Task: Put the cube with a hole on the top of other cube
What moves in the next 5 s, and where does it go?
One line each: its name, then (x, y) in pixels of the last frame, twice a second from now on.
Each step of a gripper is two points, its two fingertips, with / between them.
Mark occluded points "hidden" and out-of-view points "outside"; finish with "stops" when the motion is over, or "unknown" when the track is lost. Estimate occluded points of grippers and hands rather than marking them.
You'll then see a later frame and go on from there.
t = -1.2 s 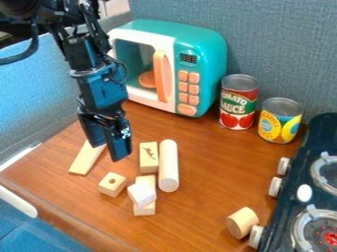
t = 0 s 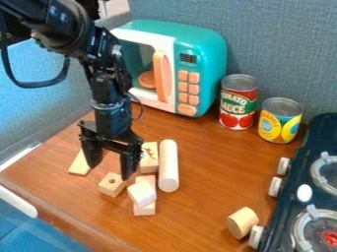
wooden block with a hole: (112, 185) (112, 185) (112, 185) (112, 179) (111, 171) (111, 162) (134, 160) (133, 172) (134, 176) (138, 175) (139, 174)
black robot gripper: (93, 166)/(125, 179) (91, 168)/(124, 181) (90, 173)/(122, 185) (91, 172)/(120, 183) (96, 163)/(120, 174) (100, 154)/(119, 165) (127, 153)/(140, 167) (127, 162)/(138, 178) (128, 166)/(139, 181) (131, 165)/(143, 181) (133, 164)/(144, 180)

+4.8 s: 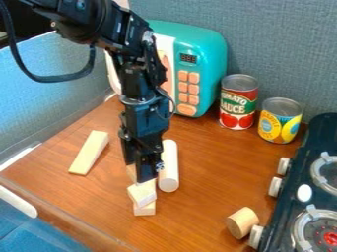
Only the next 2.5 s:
wooden block with a hole: (141, 173) (138, 176) (139, 182) (141, 186) stops
black robot gripper: (135, 163)/(146, 179) (131, 166)/(143, 181) (133, 172)/(145, 189) (135, 175)/(148, 192) (134, 176)/(151, 196) (131, 176)/(152, 199)

